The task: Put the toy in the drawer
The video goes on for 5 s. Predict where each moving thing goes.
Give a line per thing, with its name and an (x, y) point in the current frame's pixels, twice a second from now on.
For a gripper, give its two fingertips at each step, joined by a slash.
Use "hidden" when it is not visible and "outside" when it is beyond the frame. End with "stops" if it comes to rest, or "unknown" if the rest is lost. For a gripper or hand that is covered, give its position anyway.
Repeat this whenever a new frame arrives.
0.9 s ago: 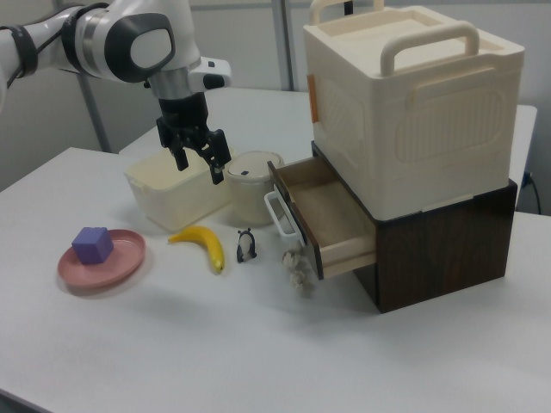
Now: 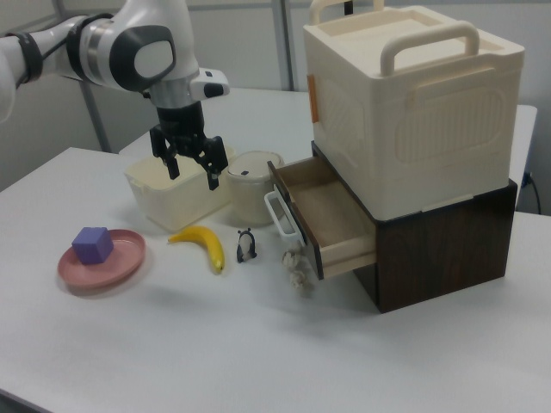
black and white panda toy: (246, 245) (246, 245) (246, 245) (246, 245) (246, 245) (244, 240) (236, 213) (243, 186) (291, 182) (318, 185) (321, 195)
gripper: (214, 188)/(178, 178) (241, 211)/(203, 209) (252, 223)/(219, 227) (252, 231)/(223, 236) (253, 247)/(228, 252) (252, 249)/(235, 253) (247, 217)/(231, 221) (252, 186)/(234, 190) (316, 167)/(297, 174) (335, 207)/(316, 213) (333, 175)/(293, 187)

